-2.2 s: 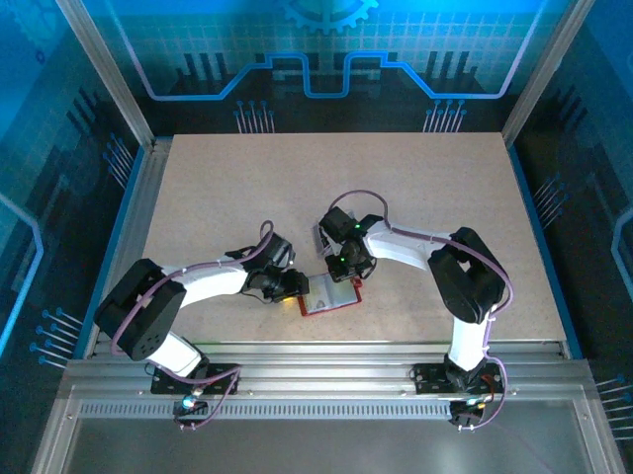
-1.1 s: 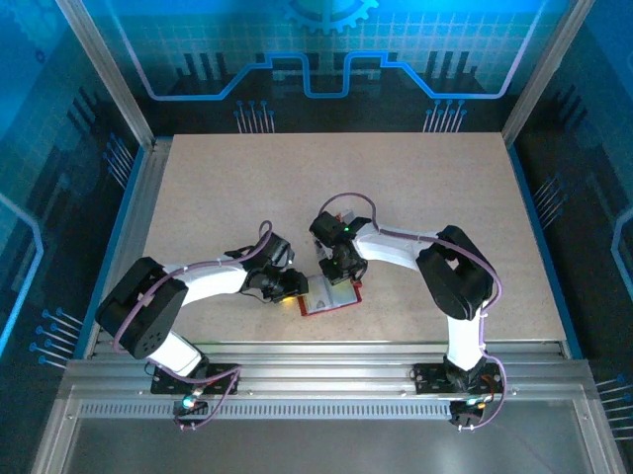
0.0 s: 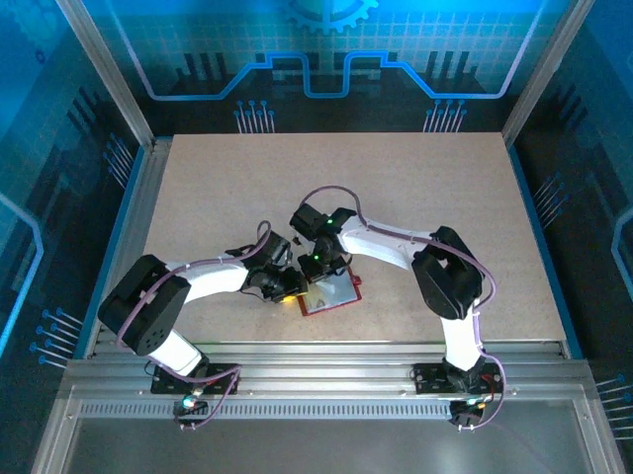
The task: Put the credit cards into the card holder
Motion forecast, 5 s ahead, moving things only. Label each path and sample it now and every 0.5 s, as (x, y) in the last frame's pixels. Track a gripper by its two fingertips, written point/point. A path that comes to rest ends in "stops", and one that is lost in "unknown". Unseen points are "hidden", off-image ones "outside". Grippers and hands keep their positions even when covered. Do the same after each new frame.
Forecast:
robot's left gripper: (295, 297)/(305, 293) (295, 296)/(305, 292) (286, 292)/(297, 287) (288, 283)/(303, 278) (307, 242)/(324, 238) (316, 226)/(330, 223) stops
robot's right gripper: (313, 279)/(314, 279) (309, 283)/(317, 281) (305, 283)/(314, 280) (343, 236)/(356, 234) (350, 231)/(362, 228) (350, 228)/(362, 226) (350, 228)/(361, 225) (354, 226)/(363, 223) (356, 224)/(364, 222) (358, 221)/(363, 220) (352, 224)/(361, 220)

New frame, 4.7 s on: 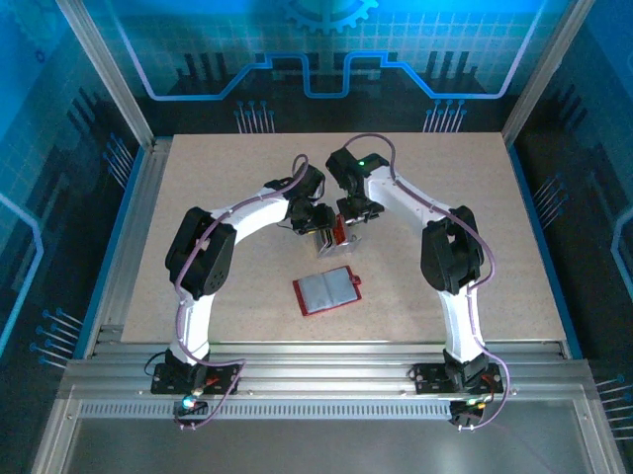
robot's left gripper: (315, 230)/(329, 227) (315, 230)/(329, 227) (315, 230)/(329, 227) (315, 230)/(329, 227) (315, 230)/(329, 227) (315, 230)/(329, 227) (315, 230)/(329, 227) (315, 230)/(329, 227) (316, 230)/(329, 227) (314, 230)/(328, 226) (324, 217)/(324, 217)
robot's right gripper: (355, 222)/(365, 218) (353, 225)/(359, 223) (354, 224)/(359, 223) (356, 221)/(357, 220) (351, 222)/(352, 222) (346, 223)/(347, 223) (339, 226)/(344, 226) (339, 228)/(346, 228) (347, 226)/(348, 226) (349, 226)/(350, 226) (354, 227)/(354, 227)

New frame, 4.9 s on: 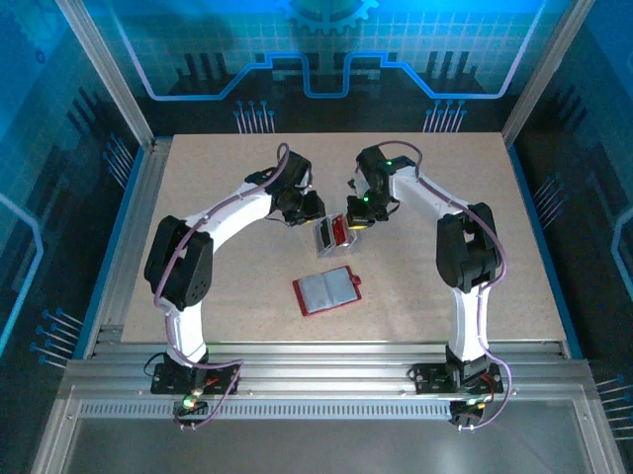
robot's left gripper: (316, 218)/(321, 216) (350, 221)/(350, 220) (355, 226)/(356, 225) (357, 229)/(358, 229) (358, 228)/(358, 228) (358, 228)/(358, 228) (357, 228)/(358, 228) (357, 228)/(358, 228) (357, 228)/(358, 228) (357, 228)/(357, 228) (352, 224)/(352, 224)
robot's right gripper: (351, 227)/(352, 227) (361, 224)/(362, 224) stops

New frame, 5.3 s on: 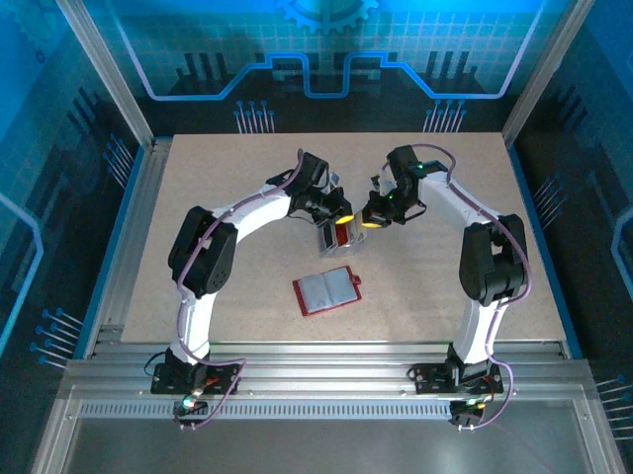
silver credit card: (359, 227) (365, 223) (371, 216) (356, 260) (337, 270) (333, 273) (331, 270) (329, 268) (332, 273) (337, 282) (339, 286)
robot's left gripper: (351, 217)/(351, 217) (331, 223)/(332, 222) (291, 259)/(302, 255) (295, 292)/(311, 291) stops
robot's right gripper: (363, 224)/(364, 224) (372, 218)/(372, 218) (378, 214)/(378, 214) (360, 259)/(361, 259) (341, 272)/(342, 272) (335, 272)/(336, 272) (334, 272)/(334, 272) (333, 270)/(334, 270) (335, 274)/(336, 274) (337, 281)/(338, 281) (338, 289)/(338, 289)

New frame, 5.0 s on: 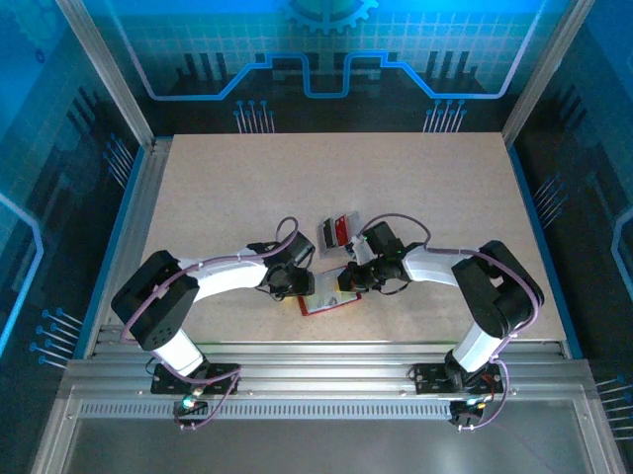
robot's left gripper: (293, 292)/(307, 291) (293, 291)/(307, 290) (289, 296)/(303, 294) (298, 296)/(299, 296) (301, 295)/(302, 295) (305, 293)/(305, 293) (305, 293)/(305, 293) (307, 293)/(307, 293) (309, 291)/(311, 290) (272, 288)/(279, 284) (274, 267)/(281, 263)
robot's right gripper: (338, 289)/(338, 289) (329, 288)/(330, 288) (324, 291)/(325, 291) (324, 290)/(325, 290) (323, 290)/(324, 290) (322, 289)/(332, 288) (346, 287)/(368, 280) (363, 280)/(364, 280) (313, 281)/(314, 281) (293, 293)/(299, 293) (298, 269)/(317, 266)

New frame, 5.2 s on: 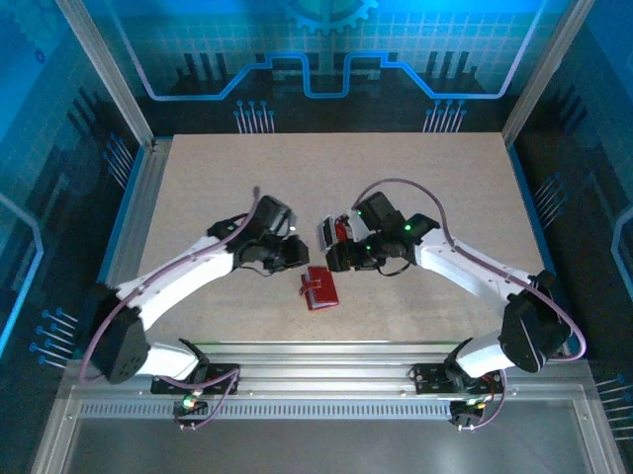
red card holder: (320, 287) (320, 288) (320, 289) (323, 288) (340, 281) (363, 296) (345, 306) stops
robot's left gripper: (301, 262)/(306, 260) (311, 285)/(314, 284) (309, 288)/(311, 288) (312, 289)/(313, 288) (290, 288)/(297, 286) (279, 283)/(287, 280) (295, 290)/(308, 288) (315, 306)/(329, 306) stops
robot's right gripper: (329, 266)/(346, 265) (333, 288)/(351, 288) (325, 291)/(342, 291) (323, 290)/(329, 291) (350, 269)/(352, 268) (346, 301)/(359, 293) (354, 273)/(371, 269) (359, 289)/(369, 288) (363, 292)/(368, 291) stops

